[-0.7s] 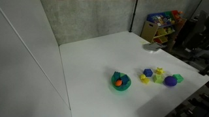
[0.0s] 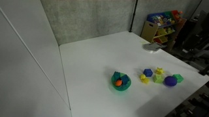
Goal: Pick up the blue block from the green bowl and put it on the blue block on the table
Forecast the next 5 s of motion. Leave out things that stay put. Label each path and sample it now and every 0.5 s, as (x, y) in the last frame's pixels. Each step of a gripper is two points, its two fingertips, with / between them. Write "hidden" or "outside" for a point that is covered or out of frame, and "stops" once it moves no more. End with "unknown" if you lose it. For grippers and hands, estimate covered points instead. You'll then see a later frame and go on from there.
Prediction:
dark blue block: (125, 80) (125, 80) (125, 80) (125, 80) (125, 80) (125, 80) (125, 80) (125, 80) (125, 76) (126, 69) (137, 64)
gripper: (198, 50)/(184, 56) (177, 49)/(164, 54) (154, 51)/(144, 54) (145, 62)/(135, 66) (137, 70)/(128, 74) (133, 75)/(125, 79) (129, 76)/(121, 80) (127, 77)/(121, 80) (126, 74)/(121, 77) (127, 67)/(121, 69) (140, 63)/(134, 64)

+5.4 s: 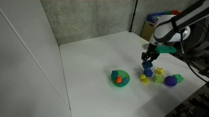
dark blue block: (147, 65) (153, 65) (153, 66) (152, 67) (150, 67) stops
gripper: (150, 64)/(144, 64) (156, 65)/(150, 64) (156, 67)/(151, 66) (154, 67)/(149, 66) (153, 67)/(147, 66) (152, 69)/(147, 68) (154, 67)/(146, 65) (154, 61)/(146, 60) (159, 57)/(150, 57) (173, 50)/(163, 53) (193, 36)/(181, 39)

